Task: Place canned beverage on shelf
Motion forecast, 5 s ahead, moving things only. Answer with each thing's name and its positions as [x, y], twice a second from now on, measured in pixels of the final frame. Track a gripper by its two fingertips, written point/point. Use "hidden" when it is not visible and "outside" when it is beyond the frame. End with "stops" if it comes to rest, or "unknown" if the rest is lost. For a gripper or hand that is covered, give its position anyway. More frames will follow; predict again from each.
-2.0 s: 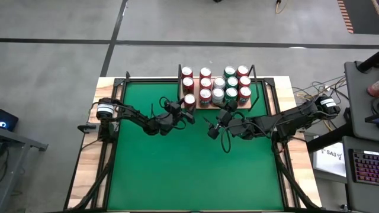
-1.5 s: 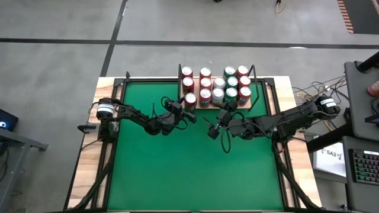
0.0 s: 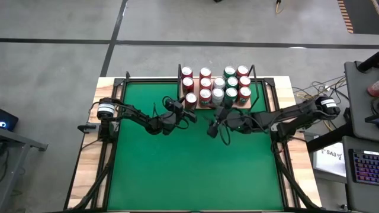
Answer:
robot's right gripper: [202, 115]/[207, 106] [197, 99]/[197, 99] [191, 96]/[191, 96] [191, 95]/[191, 95] [191, 95]/[191, 95] [191, 96]/[191, 96] [191, 95]/[191, 95] [191, 92]/[191, 92] [204, 105]/[204, 105] [198, 110]/[198, 110] [195, 111]/[195, 111]

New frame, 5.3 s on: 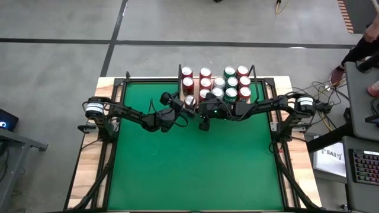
robot's left gripper: [181, 89]/[193, 97] [181, 90]/[194, 97] [181, 89]/[194, 97] [181, 89]/[194, 97] [181, 89]/[194, 97] [180, 88]/[194, 96] [178, 85]/[193, 93] [184, 95]/[192, 111] [181, 105]/[186, 120] [183, 107]/[188, 122] [185, 109]/[189, 121]
robot's right gripper: [194, 110]/[194, 110] [193, 107]/[193, 107] [193, 107]/[193, 107] [192, 106]/[192, 106] [192, 105]/[192, 105] [192, 104]/[192, 104] [192, 104]/[192, 104] [191, 103]/[191, 103] [191, 101]/[191, 101] [193, 92]/[193, 92] [194, 84]/[194, 84]

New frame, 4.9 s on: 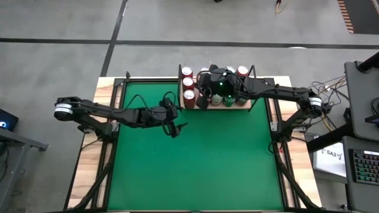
robot's left gripper: [183, 108]/[188, 122] [190, 112]/[191, 116] [191, 106]/[191, 107] [190, 102]/[190, 102] [188, 104]/[188, 104] [177, 96]/[177, 96] [171, 94]/[171, 94] [168, 92]/[168, 92] [168, 96]/[168, 96] stops
robot's right gripper: [193, 85]/[193, 85] [198, 83]/[198, 83] [203, 82]/[203, 82] [203, 82]/[203, 82] [203, 81]/[203, 81] [195, 76]/[195, 76] [192, 68]/[192, 68] [210, 69]/[210, 69] [205, 72]/[206, 72] [204, 74]/[204, 74] [202, 74]/[202, 74]

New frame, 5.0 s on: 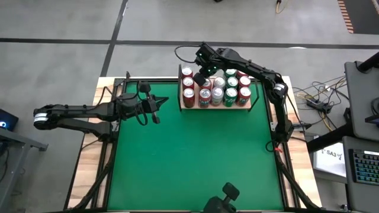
robot's right gripper: [202, 74]/[202, 74] [203, 78]/[203, 78] [203, 81]/[203, 81] [203, 83]/[203, 83] [202, 83]/[202, 83] [202, 78]/[202, 78] [204, 71]/[204, 71] [203, 71]/[203, 71] [207, 81]/[207, 81] stops

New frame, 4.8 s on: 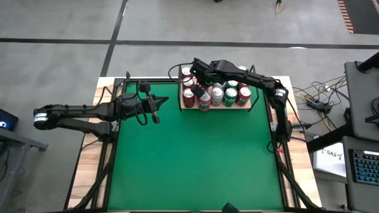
robot's right gripper: [203, 82]/[203, 82] [209, 95]/[209, 95] [209, 107]/[209, 107] [207, 101]/[207, 101] [208, 98]/[208, 98] [217, 81]/[217, 81] [217, 76]/[217, 76] [219, 77]/[219, 77] [218, 79]/[218, 79] [217, 80]/[217, 80] [216, 76]/[216, 76]

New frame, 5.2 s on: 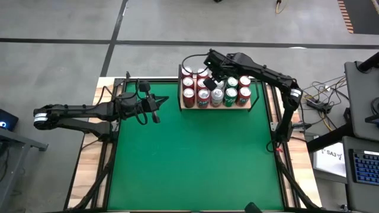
robot's left gripper: [169, 97]/[169, 97] [168, 111]/[168, 111] [152, 116]/[152, 116] [143, 116]/[143, 116] [148, 118]/[148, 118] [149, 117]/[149, 117] [149, 117]/[149, 117] [149, 116]/[149, 116] [151, 120]/[151, 120] stops
robot's right gripper: [217, 75]/[217, 75] [201, 93]/[201, 93] [204, 108]/[204, 108] [214, 113]/[214, 113] [219, 117]/[219, 117] [229, 117]/[229, 117] [237, 119]/[237, 119] [238, 121]/[238, 121] stops

